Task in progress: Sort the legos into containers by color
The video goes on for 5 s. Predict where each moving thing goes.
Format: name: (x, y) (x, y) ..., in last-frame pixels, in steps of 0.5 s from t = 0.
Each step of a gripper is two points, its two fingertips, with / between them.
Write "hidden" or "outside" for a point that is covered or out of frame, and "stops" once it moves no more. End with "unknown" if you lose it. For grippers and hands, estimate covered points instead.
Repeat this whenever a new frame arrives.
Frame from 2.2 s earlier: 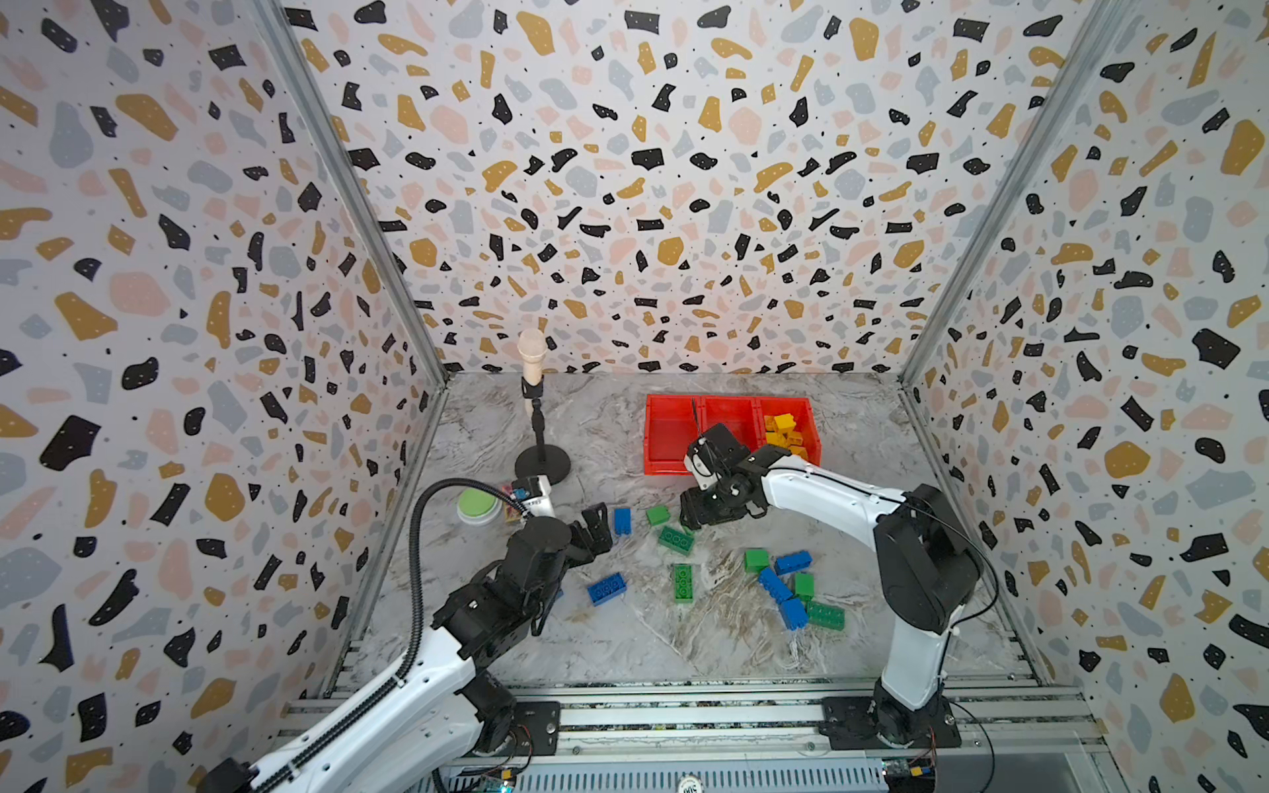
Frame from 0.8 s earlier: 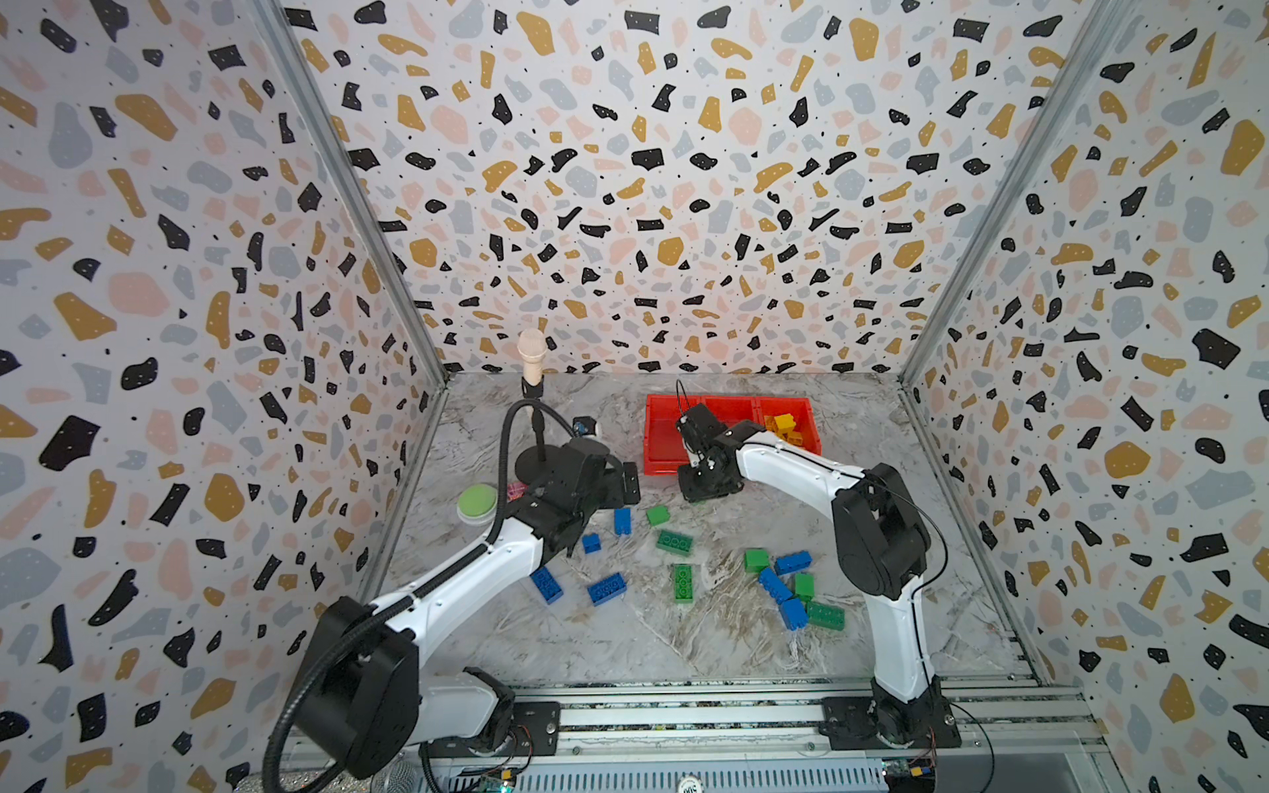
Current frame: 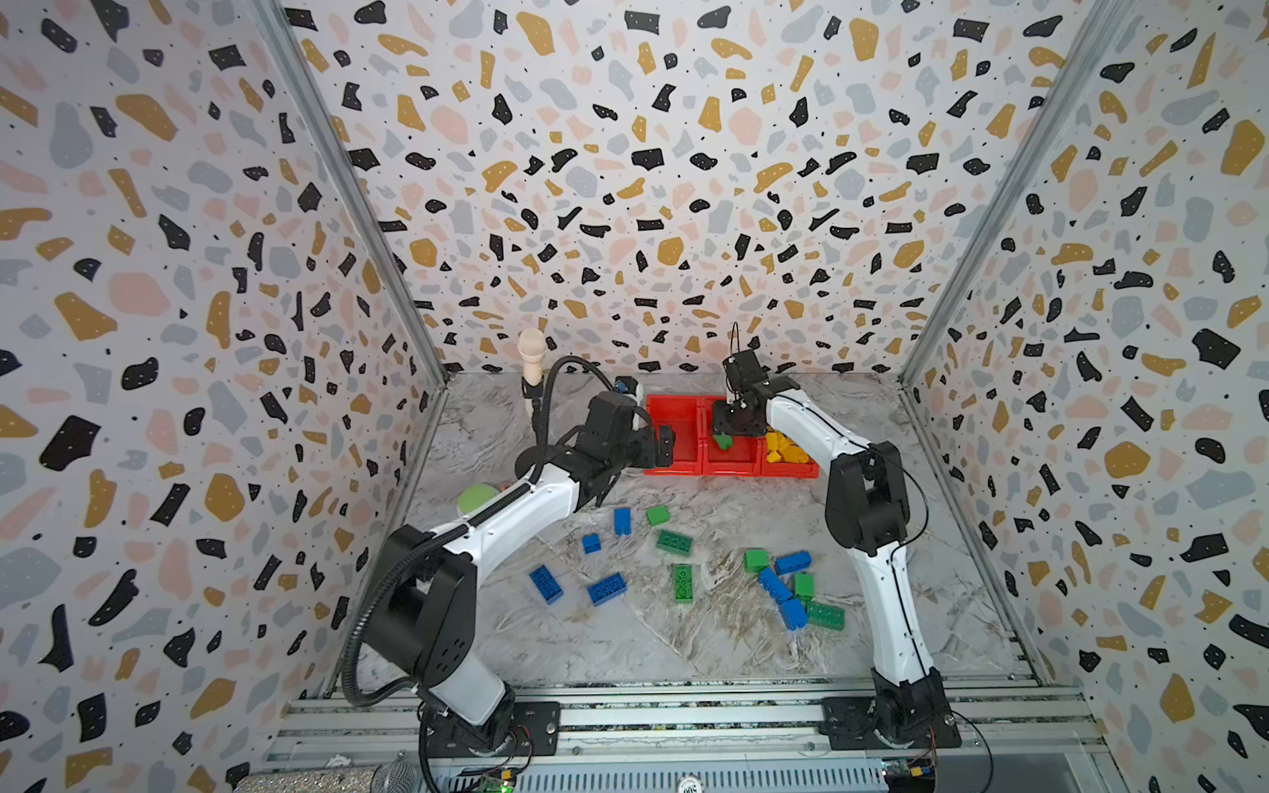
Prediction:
small green lego brick: (755, 559) (755, 559) (755, 559) hidden hidden hidden (726, 430) stops
left gripper: (627, 430)/(668, 430) (639, 452)/(684, 454) (655, 499)/(705, 502) (652, 519)/(703, 522) (641, 517)/(690, 519) (631, 511)/(677, 512) (629, 488)/(673, 488) (636, 489)/(678, 490) (643, 501)/(681, 506) (648, 509)/(677, 516) (649, 511)/(674, 516)
right gripper: (718, 432)/(726, 410) (729, 461)/(736, 434) (750, 527)/(757, 498) (750, 559)/(758, 534) (741, 552)/(750, 533) (737, 498)/(745, 482) (724, 431)/(731, 409) (717, 425)/(722, 398) (732, 463)/(737, 433) (755, 502)/(762, 469) (770, 514)/(777, 481)

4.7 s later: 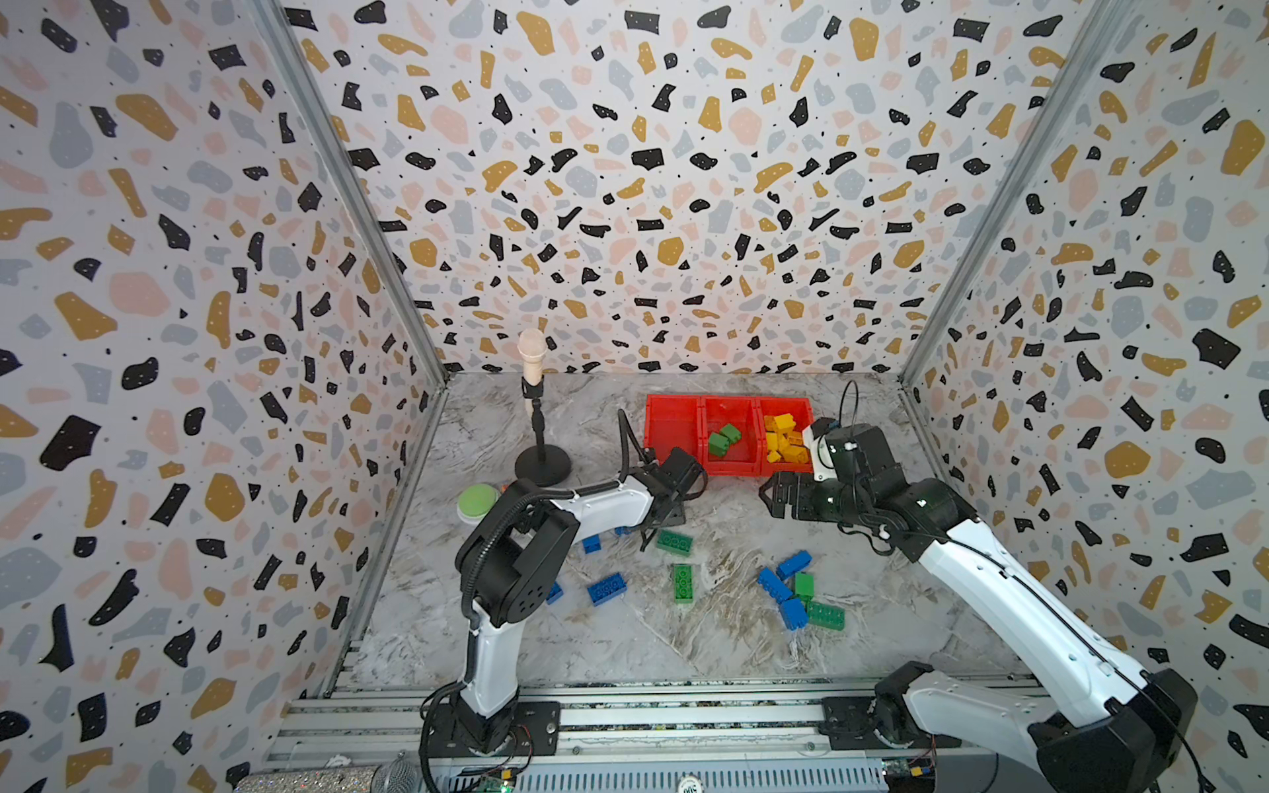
left gripper: (648, 511)/(674, 517) (650, 511)/(674, 516) (698, 451)/(722, 457) (709, 435)/(739, 441) (708, 434)/(745, 440) (687, 481)/(728, 491) (663, 537)/(702, 552) (665, 537)/(692, 549) (689, 499)/(711, 508) (713, 452)/(738, 459) (706, 471)/(736, 477)
right gripper: (765, 511)/(773, 478) (774, 516)/(780, 483) (785, 517)/(792, 482) (794, 514)/(803, 478) (802, 511)/(812, 473) (799, 519)/(808, 482) (793, 532)/(801, 496) (803, 543)/(811, 506) (805, 538)/(813, 500) stops

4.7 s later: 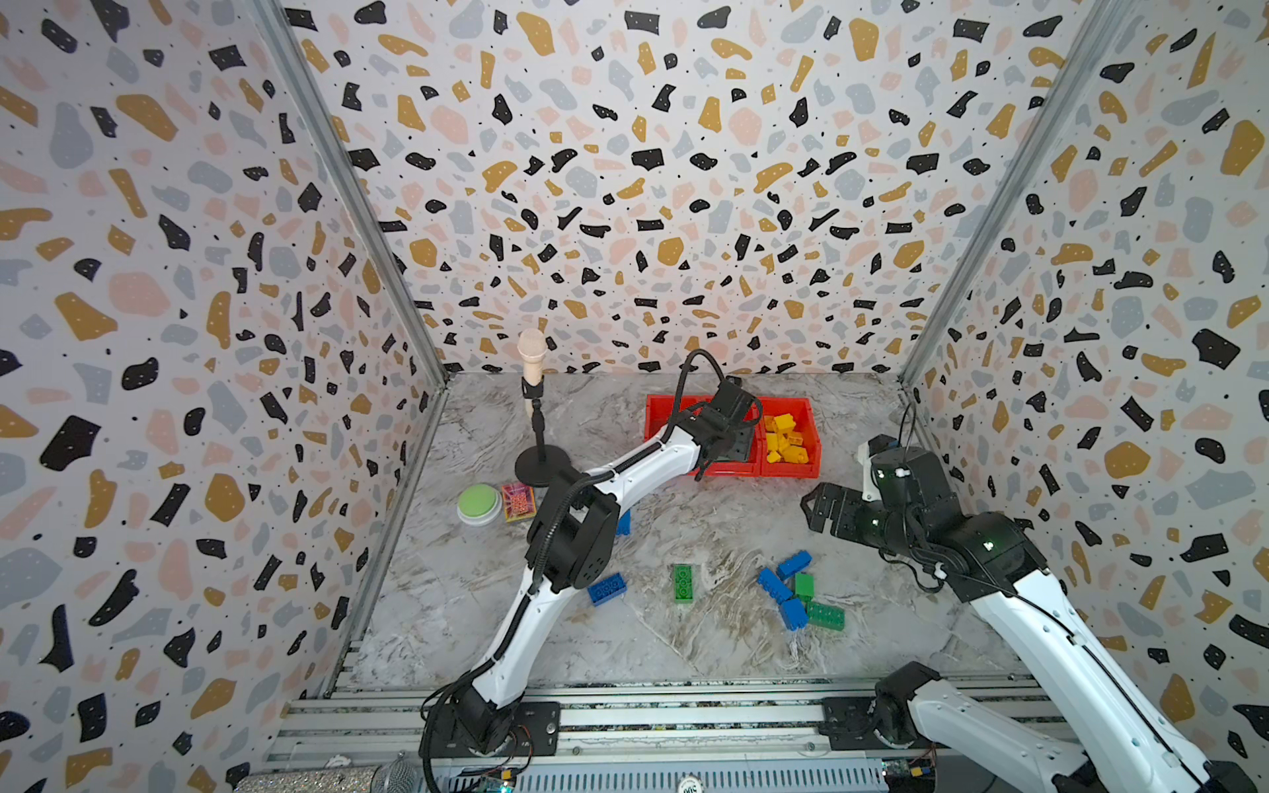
long green lego brick: (682, 581) hidden hidden hidden hidden hidden hidden hidden (728, 436) stops
left gripper: (720, 438)/(746, 444) (696, 492)/(729, 500) (673, 546)/(713, 555) (664, 578)/(703, 588) (674, 587)/(700, 595) (708, 508)/(730, 514) (713, 435)/(739, 441) (705, 422)/(744, 427) (661, 473)/(702, 475) (629, 492)/(673, 493) (605, 496)/(652, 496)
right gripper: (807, 525)/(817, 488) (803, 532)/(812, 496) (799, 539)/(808, 503) (803, 552)/(811, 514) (816, 568)/(824, 530) (816, 555)/(824, 517) (801, 524)/(809, 488) (792, 544)/(800, 510) (796, 581)/(804, 550) (795, 577)/(803, 552) (791, 559)/(799, 539)

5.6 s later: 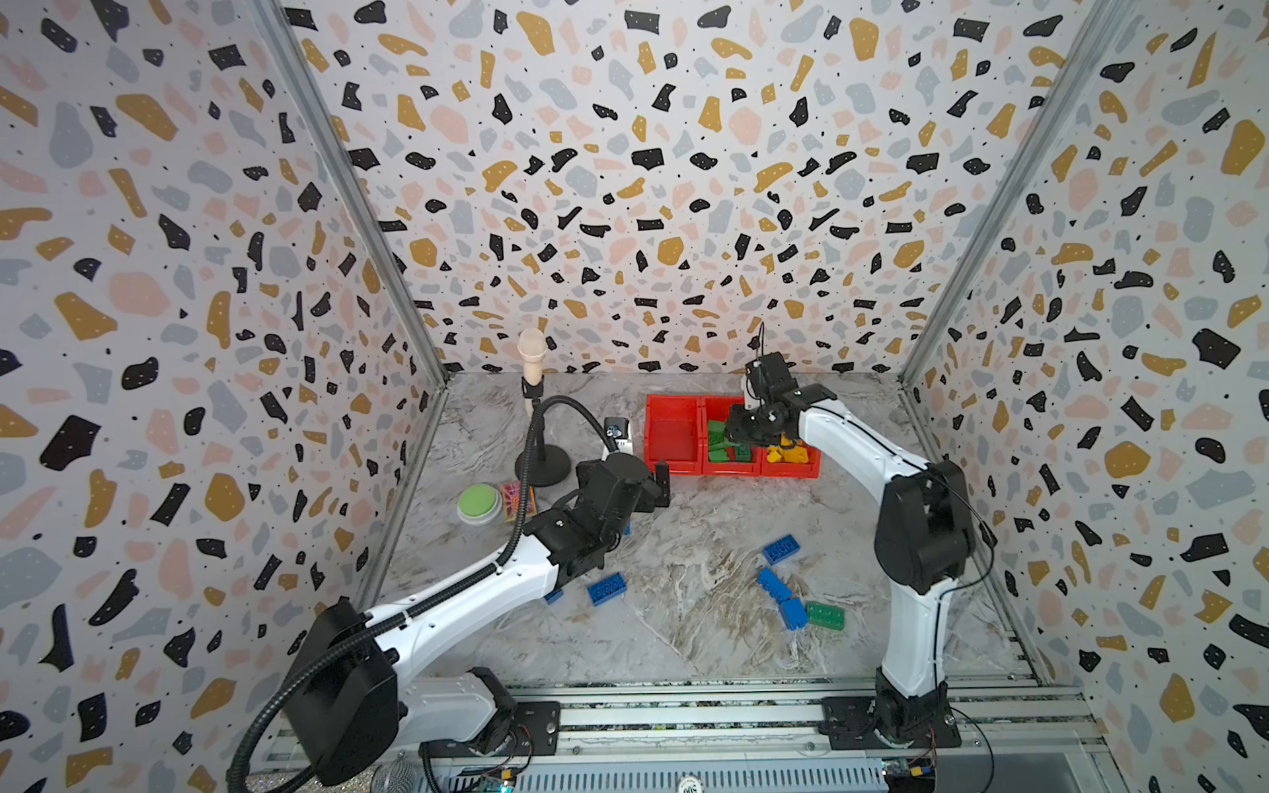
left gripper: (621, 466)/(664, 466) (617, 458)/(660, 458) (658, 479)/(704, 482) (698, 501)/(748, 506) (694, 502)/(744, 508) (689, 499)/(737, 504) (683, 496)/(730, 500) (675, 496)/(724, 500) (665, 491)/(712, 494) (632, 473)/(676, 473) (601, 471)/(644, 470)
right gripper: (728, 440)/(736, 422) (732, 430)/(736, 402) (766, 508)/(772, 478) (800, 586)/(808, 553) (799, 601)/(807, 567) (799, 607)/(808, 576) (798, 611)/(807, 582) (790, 612)/(800, 590) (775, 573)/(785, 553) (740, 494)/(749, 474) (714, 444)/(721, 421)

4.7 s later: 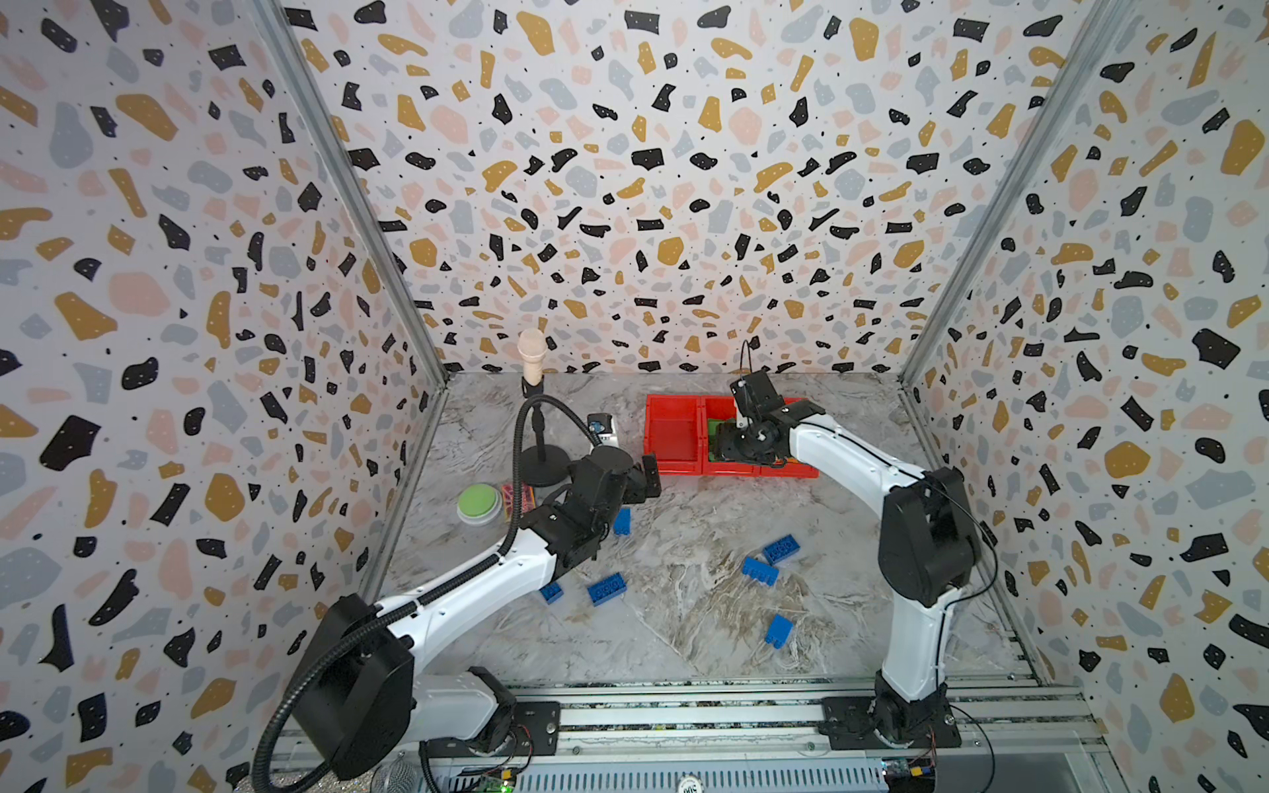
blue lego brick: (621, 519) (621, 519) (621, 519) hidden hidden hidden (678, 434) stops
left gripper: (609, 460)/(652, 458) (596, 478)/(638, 478) (598, 500)/(637, 500) (609, 517)/(638, 518) (621, 504)/(645, 506) (664, 416)/(686, 420) (658, 416)/(694, 422) (608, 489)/(644, 493) (582, 535)/(615, 537) (602, 517)/(625, 521) (650, 430)/(674, 434)
right gripper: (720, 456)/(728, 436) (710, 436)/(716, 411) (725, 435)/(730, 406) (747, 458)/(752, 428) (769, 481)/(775, 447) (787, 490)/(793, 454) (795, 494)/(801, 458) (759, 481)/(766, 447) (742, 475)/(750, 441) (754, 479)/(760, 445) (766, 482)/(772, 448)

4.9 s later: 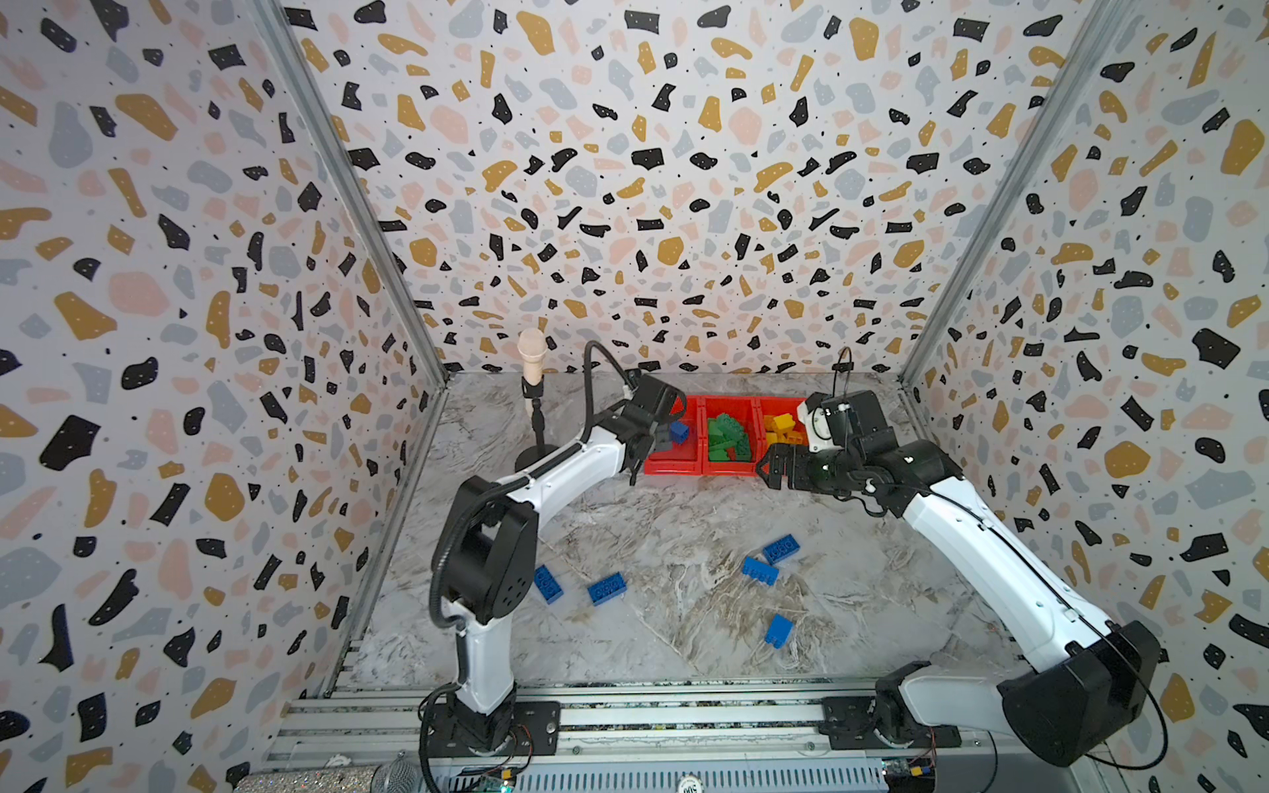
long blue lego brick: (605, 587) (605, 587) hidden hidden hidden hidden hidden hidden hidden hidden (676, 452)
left gripper: (646, 434)/(668, 438) (664, 412)/(696, 418) (640, 483)/(674, 493) (616, 554)/(653, 569) (606, 582)/(636, 595) (613, 574)/(638, 586) (629, 547)/(652, 557) (672, 436)/(694, 442) (627, 483)/(654, 492) (582, 530)/(615, 541) (537, 577)/(575, 591)
right gripper: (763, 482)/(769, 448) (777, 482)/(785, 446) (757, 488)/(765, 453) (738, 493)/(746, 459) (736, 496)/(742, 462) (743, 497)/(749, 463) (748, 498)/(755, 464) (761, 498)/(767, 464) (748, 496)/(755, 463) (734, 495)/(742, 461) (720, 494)/(730, 460)

